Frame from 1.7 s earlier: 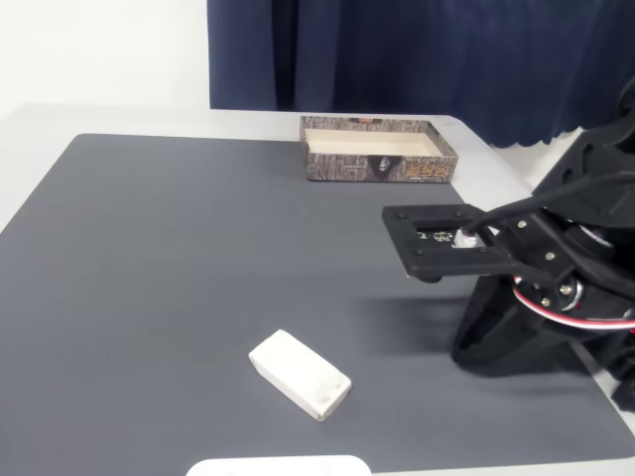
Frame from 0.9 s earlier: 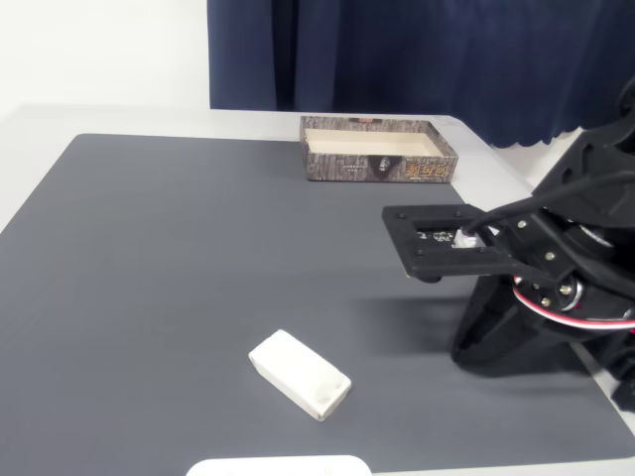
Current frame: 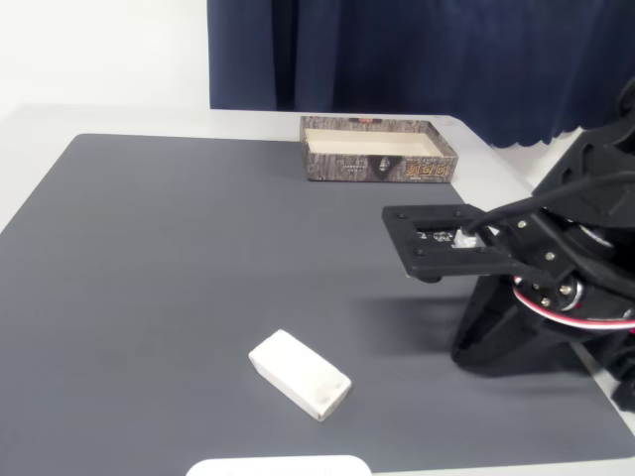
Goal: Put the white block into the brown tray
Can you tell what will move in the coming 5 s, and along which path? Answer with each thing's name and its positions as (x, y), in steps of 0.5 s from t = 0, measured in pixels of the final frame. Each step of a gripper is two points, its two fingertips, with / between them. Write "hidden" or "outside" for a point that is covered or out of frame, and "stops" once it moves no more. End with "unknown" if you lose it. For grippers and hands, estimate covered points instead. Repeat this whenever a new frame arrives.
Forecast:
gripper: (467, 352)/(467, 352) (467, 351)/(467, 351) (469, 350)/(469, 350) (429, 325)/(429, 325) (349, 341)/(349, 341) (304, 361)/(304, 361) (317, 350)/(317, 350) (334, 337)/(331, 339) (343, 331)/(308, 353) (338, 334)/(293, 371) (323, 342)/(273, 381)

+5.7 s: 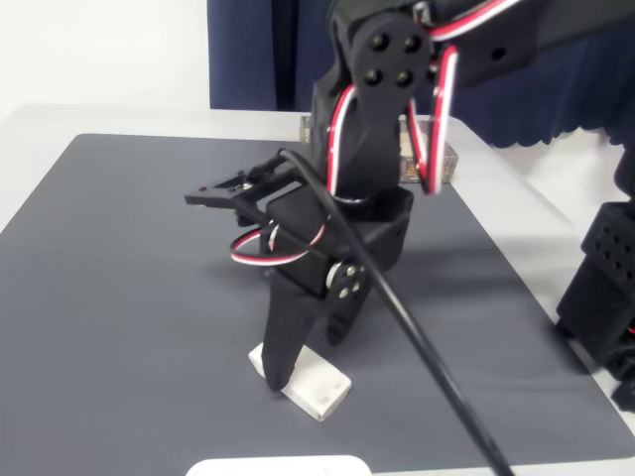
white block: (300, 375) (300, 375) (302, 374) (304, 373) (304, 365) (313, 304) (352, 180) (374, 108) (372, 111) (377, 121) (378, 121)
gripper: (326, 347)/(278, 388) (319, 362)/(275, 403) (316, 362)/(281, 395) (320, 366)/(290, 396) (319, 368)/(291, 397) (325, 297)/(298, 317) (358, 173)/(332, 180) (386, 103)/(362, 105) (375, 115)/(354, 115) (385, 130)/(366, 130) (382, 124)/(370, 127)

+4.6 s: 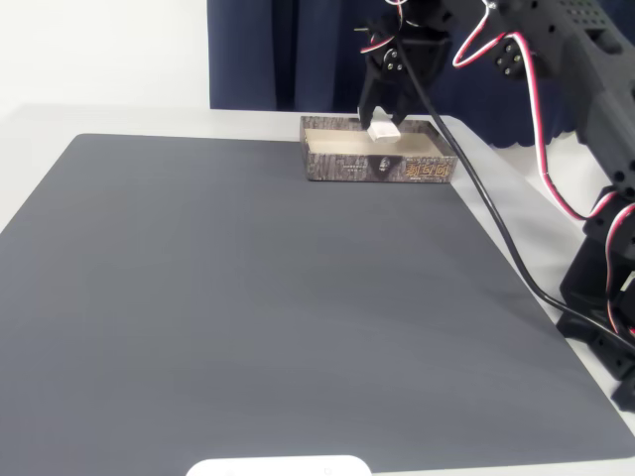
white block: (379, 123) (377, 120) (376, 119) (372, 126) (370, 143) (372, 145) (371, 159) (371, 159) (371, 159) (371, 159) hidden
gripper: (384, 128)/(366, 128) (381, 123)/(371, 128) (374, 118)/(373, 127) (369, 125)/(373, 135) (366, 141)/(370, 151) (368, 140)/(371, 155) (366, 136)/(367, 157) (359, 103)/(354, 110) (358, 103)/(358, 103) (402, 218)/(402, 218) (453, 327)/(453, 327)

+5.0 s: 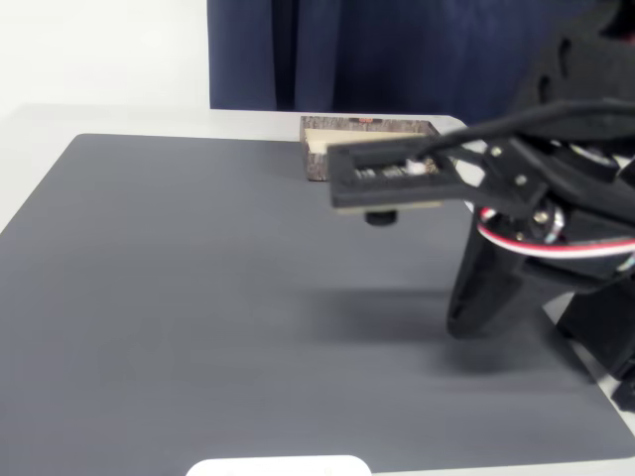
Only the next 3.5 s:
gripper: (453, 327)/(453, 327) (432, 330)/(432, 330) (408, 338)/(408, 338) (457, 355)/(457, 355) (469, 356)/(469, 356) stops

